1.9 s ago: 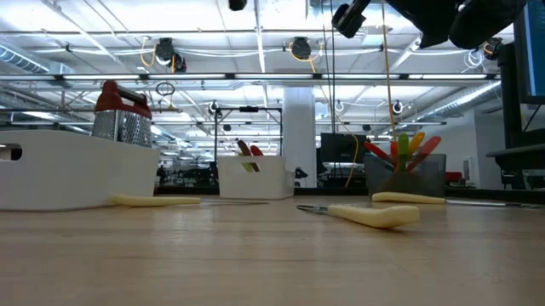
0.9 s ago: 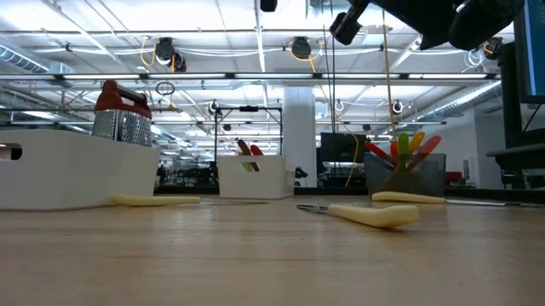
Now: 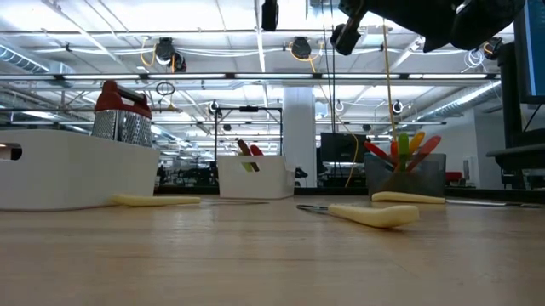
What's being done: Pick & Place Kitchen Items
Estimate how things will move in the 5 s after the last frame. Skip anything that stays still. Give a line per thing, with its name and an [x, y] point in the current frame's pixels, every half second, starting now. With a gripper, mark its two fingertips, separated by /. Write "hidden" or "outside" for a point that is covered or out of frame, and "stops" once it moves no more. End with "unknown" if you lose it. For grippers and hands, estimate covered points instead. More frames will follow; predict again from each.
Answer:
cream-handled knife: hidden hidden hidden [161, 41] [90, 52] [38, 76] [31, 104] [35, 114] [30, 134] [31, 144] [32, 150]
robot's left gripper: outside outside [293, 33]/[296, 27] [185, 65]/[190, 61] [59, 73]/[66, 72] outside outside [21, 122]/[28, 121] outside outside/[15, 148] [17, 131]/[43, 129]

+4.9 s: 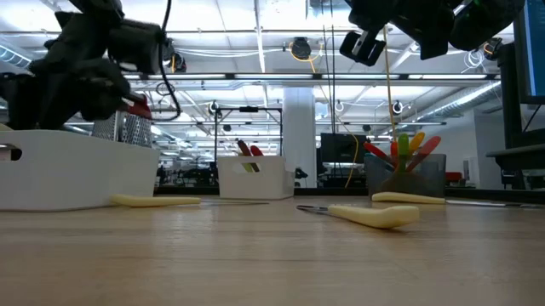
cream-handled knife: [361, 214] [361, 214] [361, 214] [361, 214] [361, 214] [361, 214] [361, 214] [361, 214] [348, 216] [353, 216] [390, 216]
robot's left gripper: [2, 137]/[28, 137] [64, 94]/[87, 86] [142, 39]/[147, 19] outside outside outside outside outside outside stops
robot's right gripper: outside outside outside outside outside/[320, 16] [318, 74]/[330, 100] [320, 138]/[340, 157] [322, 162]/[344, 177] [333, 233]/[359, 242] [380, 259]/[406, 259] [429, 257]/[442, 255]

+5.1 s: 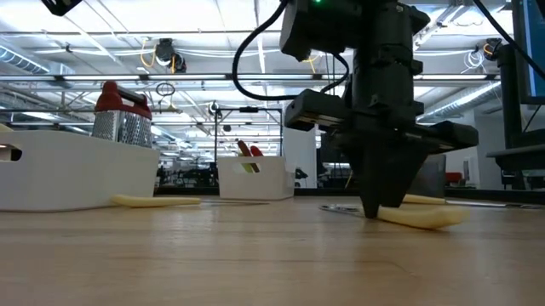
cream-handled knife: [397, 216] [407, 216] [375, 185] [265, 94] hidden hidden hidden hidden hidden hidden hidden
robot's left gripper: outside outside outside outside [121, 4]/outside outside outside [231, 7]/outside [237, 4]/outside [237, 3]/outside [216, 42]/[219, 32]
robot's right gripper: [441, 258]/[451, 256] [443, 251]/[449, 250] [354, 185]/[360, 187] [238, 96]/[242, 101] [206, 11]/[207, 17] outside outside outside outside outside [220, 1]/[219, 24]

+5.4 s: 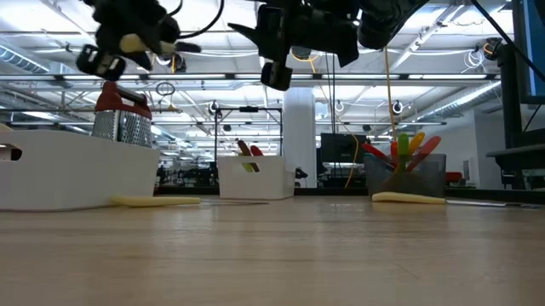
cream-handled knife: [146, 45] [83, 48] [59, 50] [60, 69] [58, 93] [49, 123] [43, 144] stops
robot's left gripper: [157, 68]/[162, 59] [51, 66]/[60, 60] outside outside outside outside outside [78, 75]/[95, 66] [187, 79]/[197, 63] [194, 158]/[200, 154] [193, 184]/[196, 184]
robot's right gripper: outside/[230, 19] [243, 8]/[237, 29] outside outside [332, 18]/[328, 24] [348, 16]/[345, 23] stops

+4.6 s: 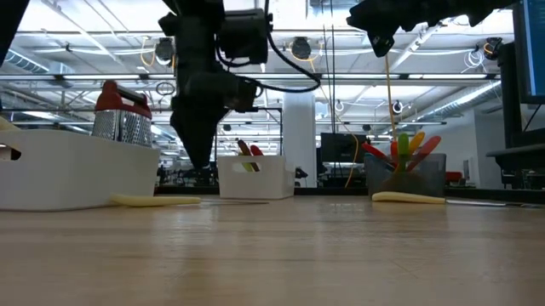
cream-handled knife: [32, 150] [32, 150] [32, 150] [35, 140] [39, 124] hidden hidden hidden hidden hidden hidden
cream-handled knife: [43, 144] [43, 144] [43, 144] [45, 136] [49, 123] hidden hidden hidden hidden hidden hidden
cream-handled knife: [186, 201] [186, 201] [186, 201] [183, 201] [179, 201] [183, 199] [198, 180] [196, 114] [151, 62] [71, 76] hidden
large white plastic bin: [75, 171] [75, 171] [75, 171] [75, 165] [75, 155] [73, 163] [72, 171] stops
robot's left gripper: [195, 165]/[200, 163] [192, 186]/[195, 187] [194, 185]/[197, 186] [184, 194]/[187, 195] [184, 204]/[188, 206] [185, 205]/[185, 206] [204, 183]/[205, 183] [208, 121]/[209, 120] [158, 65]/[159, 64] [55, 62]/[57, 61] outside

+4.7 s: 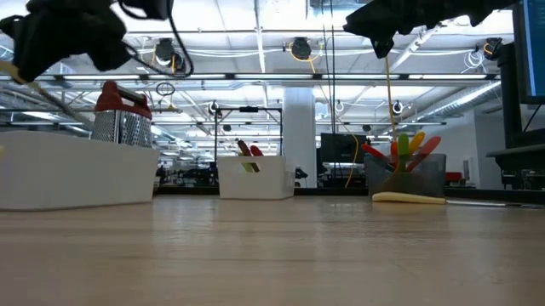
robot's left gripper: [13, 74]/[15, 74] [11, 102]/[12, 102] [34, 124]/[36, 124] [36, 129]/[44, 130] [64, 116]/[77, 118] [88, 87]/[103, 80] [135, 48]/[145, 32] stops
robot's right gripper: [346, 21]/[344, 27] [346, 21]/[344, 27] [346, 21]/[344, 28] [346, 21]/[344, 27] [358, 56]/[356, 60] [381, 70]/[379, 74] [440, 125]/[436, 128] [480, 160]/[474, 162] [489, 191]/[496, 189] [494, 203]/[502, 201] [498, 201]/[506, 201]

